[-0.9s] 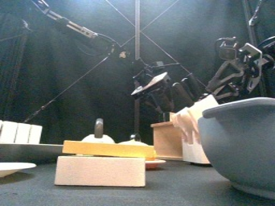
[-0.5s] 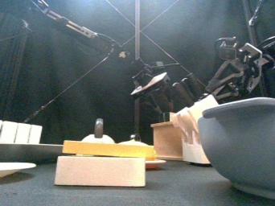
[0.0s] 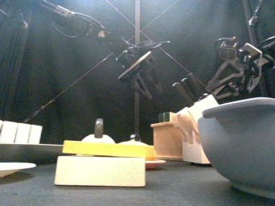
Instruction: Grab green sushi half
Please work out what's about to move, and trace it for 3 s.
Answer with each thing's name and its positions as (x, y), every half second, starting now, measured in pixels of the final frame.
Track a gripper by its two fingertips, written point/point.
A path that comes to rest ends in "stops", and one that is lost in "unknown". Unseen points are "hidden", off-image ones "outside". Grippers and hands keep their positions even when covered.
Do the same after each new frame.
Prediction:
left gripper: (150, 98)/(161, 93) (124, 105)/(131, 102) (103, 110)/(108, 107) (91, 131)/(98, 127) (82, 153)/(91, 148) (82, 155)/(90, 151) (82, 157)/(89, 153)

